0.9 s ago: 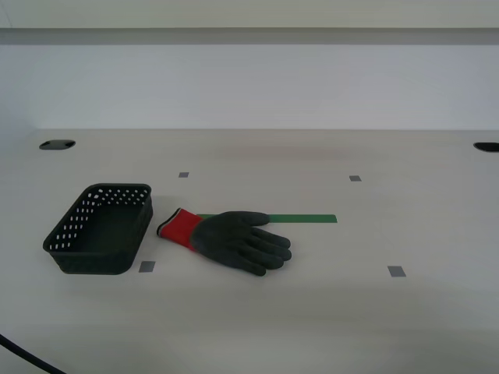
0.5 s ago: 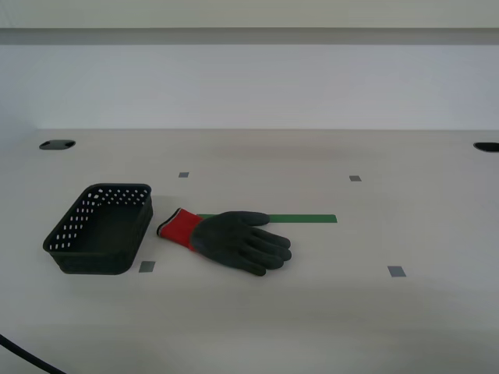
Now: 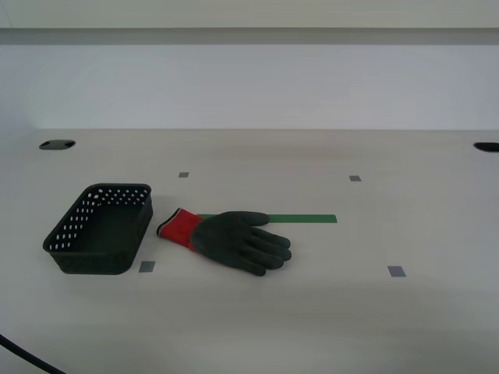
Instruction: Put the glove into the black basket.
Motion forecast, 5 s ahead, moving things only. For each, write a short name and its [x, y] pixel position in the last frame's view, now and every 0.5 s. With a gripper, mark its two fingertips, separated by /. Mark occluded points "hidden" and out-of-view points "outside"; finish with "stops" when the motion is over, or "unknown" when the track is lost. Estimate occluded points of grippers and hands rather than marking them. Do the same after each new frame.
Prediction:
robot's left gripper: outside outside [114, 60]/[114, 60] [167, 117]/[167, 117] [214, 178]/[214, 178] [253, 197]/[253, 197] [239, 214]/[239, 214] [228, 232]/[232, 236] [227, 229]/[243, 247] [225, 244]/[243, 261] [236, 254]/[236, 255]

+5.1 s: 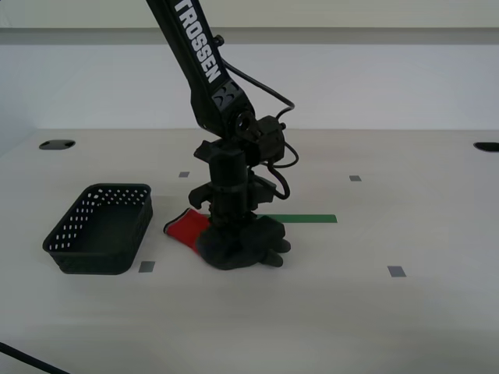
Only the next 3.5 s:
black glove with red cuff: [230, 239] [240, 174] [177, 121] [142, 135] [118, 163] [94, 182] [68, 173] [71, 208]
black perforated basket: [101, 229] [101, 229] [101, 229] [98, 227] [95, 225] [91, 223] stops
robot's left gripper: [237, 252]/[237, 253] [238, 183]/[238, 183] [179, 114]/[179, 114] [83, 115]/[83, 115] [101, 199]/[101, 200] [84, 168]/[84, 168] [50, 140]/[70, 153] [69, 153]/[69, 154]

